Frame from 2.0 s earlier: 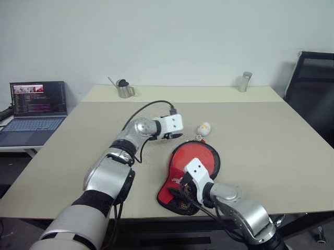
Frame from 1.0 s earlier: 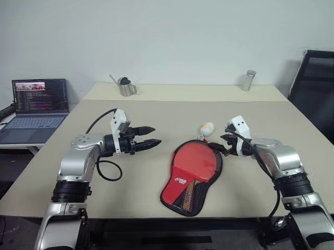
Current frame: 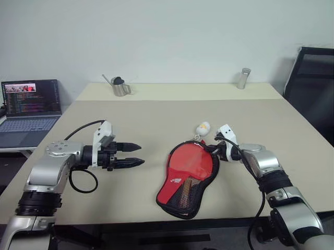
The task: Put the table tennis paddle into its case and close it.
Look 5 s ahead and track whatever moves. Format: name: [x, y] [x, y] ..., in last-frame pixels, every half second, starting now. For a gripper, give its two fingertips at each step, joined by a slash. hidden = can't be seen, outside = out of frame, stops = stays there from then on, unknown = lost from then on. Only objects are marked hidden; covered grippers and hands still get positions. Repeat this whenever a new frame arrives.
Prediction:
red and black paddle case: [188, 178] [177, 185] [169, 190] [176, 189] [178, 189] [178, 189] [177, 189] [175, 188] [175, 186] stops
white plush keychain: [203, 129] [191, 134] [181, 137] [190, 137] [192, 136] [192, 136] [191, 136] [188, 136] [187, 137] [188, 137] [189, 137]
left gripper: [141, 147]/[145, 161] [142, 153]/[145, 167] [144, 158]/[146, 172] [148, 156]/[151, 171] [150, 154]/[153, 169] [152, 151]/[154, 166] [153, 150]/[154, 165] [153, 150]/[154, 165] [154, 150]/[155, 165] [156, 151]/[158, 166] [159, 151]/[160, 166]
right gripper: [208, 146]/[205, 149] [193, 149]/[190, 152] [182, 152]/[179, 154] [194, 142]/[188, 147] [204, 155]/[198, 158] [208, 159]/[197, 162] [204, 159]/[195, 162] [197, 158]/[192, 160] [197, 153]/[192, 156] [205, 148]/[196, 152] [212, 142]/[200, 148]

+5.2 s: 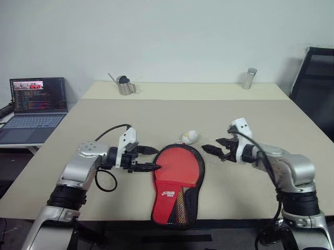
red and black paddle case: [177, 185] [177, 185] [178, 185] [178, 185] [178, 185] [178, 185] [180, 185] [183, 185] [186, 186] [188, 186] [190, 191]
white plush keychain: [190, 137] [189, 137] [190, 137] [190, 137] [191, 137] [191, 137] [204, 135] [223, 137] [233, 174] [243, 210] [240, 228]
left gripper: [160, 152]/[161, 167] [181, 156]/[183, 171] [187, 158]/[189, 177] [188, 159]/[191, 179] [188, 159]/[190, 179] [187, 159]/[190, 179] [189, 159]/[192, 179] [191, 159]/[195, 179] [194, 160]/[198, 179] [197, 161]/[201, 180] [199, 161]/[203, 180]
right gripper: [216, 140]/[201, 146] [224, 122]/[209, 128] [208, 123]/[194, 129] [195, 130]/[182, 135] [192, 131]/[184, 136] [189, 133]/[185, 137] [200, 133]/[200, 136] [218, 135]/[217, 137] [229, 171]/[227, 176] [240, 208]/[236, 215] [239, 224]/[236, 236]

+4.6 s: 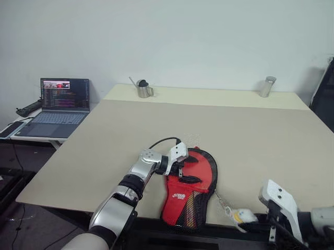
red and black paddle case: [189, 187] [190, 192] [190, 194] [188, 192] [186, 191] [185, 189] [184, 185] [182, 177] stops
white plush keychain: [244, 219] [238, 230] [224, 236] [207, 236] [207, 233] [207, 232] [208, 230] [213, 214] stops
left gripper: [198, 161]/[201, 181] [199, 161]/[203, 180] [199, 160]/[203, 179] [188, 154]/[193, 172] [172, 147]/[177, 165] [165, 148]/[170, 166] [163, 149]/[168, 167] [163, 149]/[169, 167] [174, 149]/[178, 168] [185, 150]/[186, 170] [192, 153]/[193, 173]
right gripper: [241, 218]/[238, 225] [238, 226]/[236, 239] [235, 207]/[232, 222] [225, 163]/[219, 172] [212, 151]/[204, 157] [206, 155]/[200, 159] [202, 147]/[200, 151] [199, 140]/[198, 144] [212, 132]/[204, 140] [223, 138]/[209, 150] [223, 188]/[213, 207]

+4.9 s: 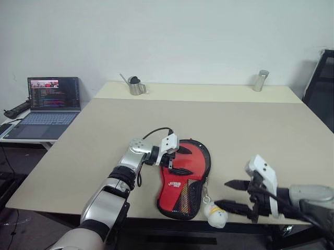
white plush keychain: [216, 215] [216, 214] [217, 213] [220, 210] [225, 190] [231, 194] [236, 219] [229, 243] [217, 244] [182, 235] [194, 238]
left gripper: [192, 153]/[193, 173] [192, 153]/[193, 173] [192, 153]/[193, 173] [193, 154]/[194, 174] [198, 157]/[199, 176] [199, 158]/[200, 177] [202, 160]/[203, 179] [204, 159]/[205, 178] [205, 157]/[208, 177] [200, 155]/[204, 173] [175, 153]/[180, 173]
right gripper: [224, 184]/[214, 203] [220, 203]/[208, 223] [218, 201]/[207, 218] [219, 201]/[215, 209] [225, 182]/[222, 190] [229, 186]/[226, 194] [234, 211]/[231, 221] [228, 234]/[227, 247] [223, 231]/[222, 248] [217, 201]/[215, 239] [218, 141]/[208, 157]

